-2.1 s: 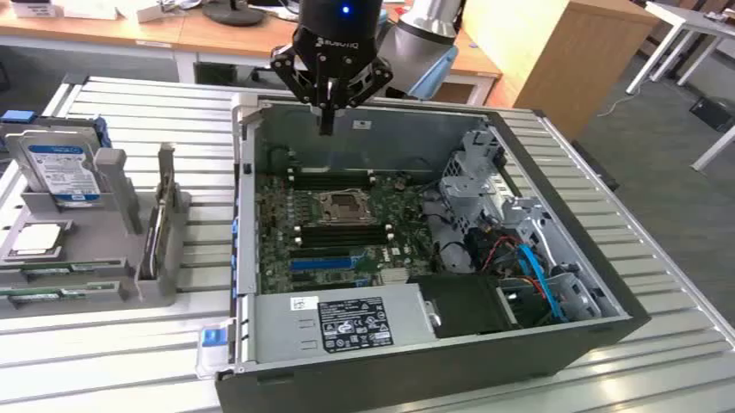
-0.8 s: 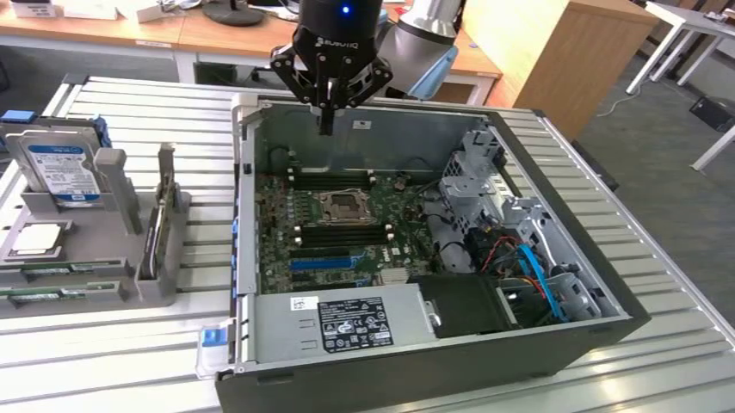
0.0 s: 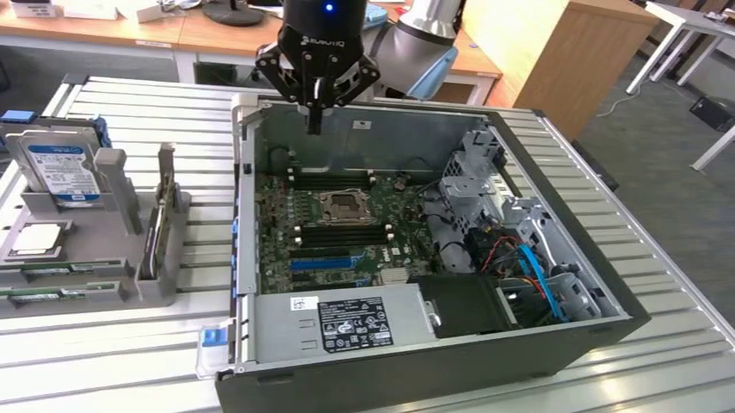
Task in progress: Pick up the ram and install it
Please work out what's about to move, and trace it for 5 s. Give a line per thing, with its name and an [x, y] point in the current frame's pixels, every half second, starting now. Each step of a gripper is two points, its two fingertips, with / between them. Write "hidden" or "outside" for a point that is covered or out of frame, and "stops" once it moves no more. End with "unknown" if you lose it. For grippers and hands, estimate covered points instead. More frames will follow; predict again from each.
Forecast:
black two-finger gripper: [311, 132]/[318, 132] [301, 132]/[308, 132] [289, 132]/[296, 132] [280, 131]/[287, 131] [271, 131]/[278, 131] [261, 130]/[268, 130] [252, 130]/[259, 130] [242, 130]/[249, 130] [231, 130]/[239, 130] [220, 129]/[228, 129] [210, 128]/[217, 128]

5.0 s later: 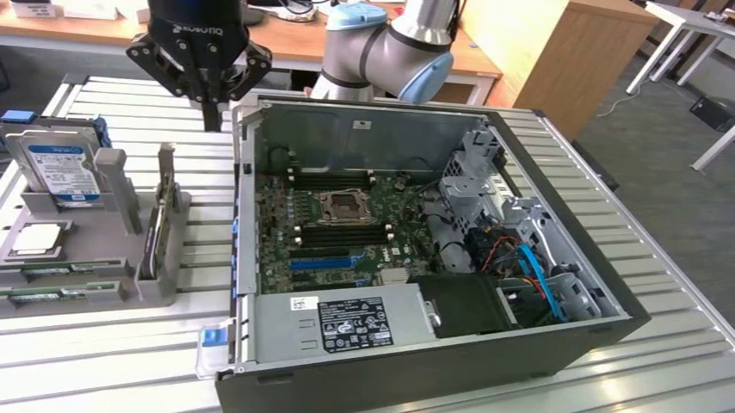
black two-finger gripper: [210, 128]/[217, 128] [201, 128]/[207, 128] [191, 128]/[198, 128] [181, 128]/[188, 128] [171, 128]/[178, 128] [161, 127]/[168, 127] [150, 127]/[157, 127] [139, 127]/[146, 127] [129, 127]/[136, 127] [119, 127]/[126, 127] [110, 127]/[116, 127]

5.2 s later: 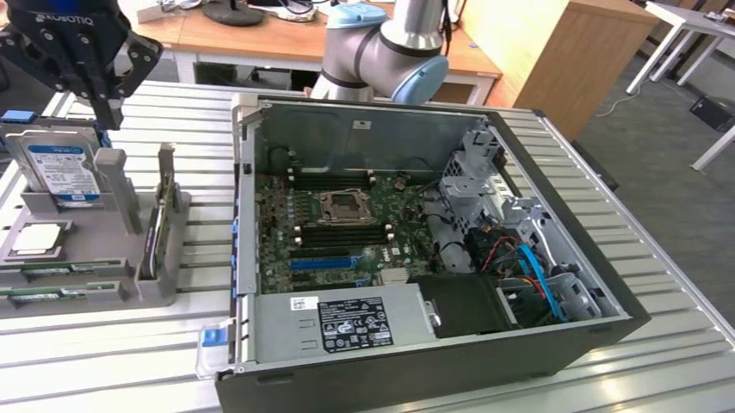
black two-finger gripper: [106, 127]/[113, 127] [94, 127]/[101, 127] [83, 127]/[90, 127] [71, 127]/[79, 127] [60, 127]/[68, 127] [47, 127]/[55, 127] [34, 127]/[42, 127] [29, 127]/[38, 127] [28, 128]/[36, 128] [26, 131]/[34, 131] [22, 135]/[30, 135]

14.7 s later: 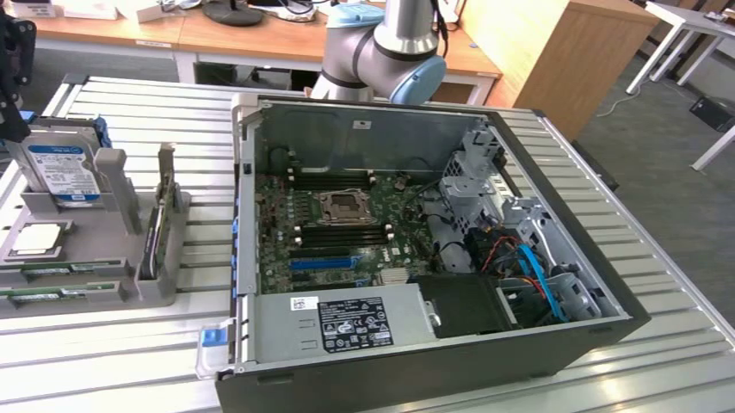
black two-finger gripper: [16, 140]/[22, 135] [16, 140]/[21, 135] [15, 140]/[20, 135] [13, 141]/[20, 135] [11, 142]/[20, 134] [8, 145]/[21, 133] [6, 148]/[22, 133] [9, 154]/[26, 138] [13, 159]/[29, 144] [16, 165]/[32, 149] [19, 171]/[34, 155]

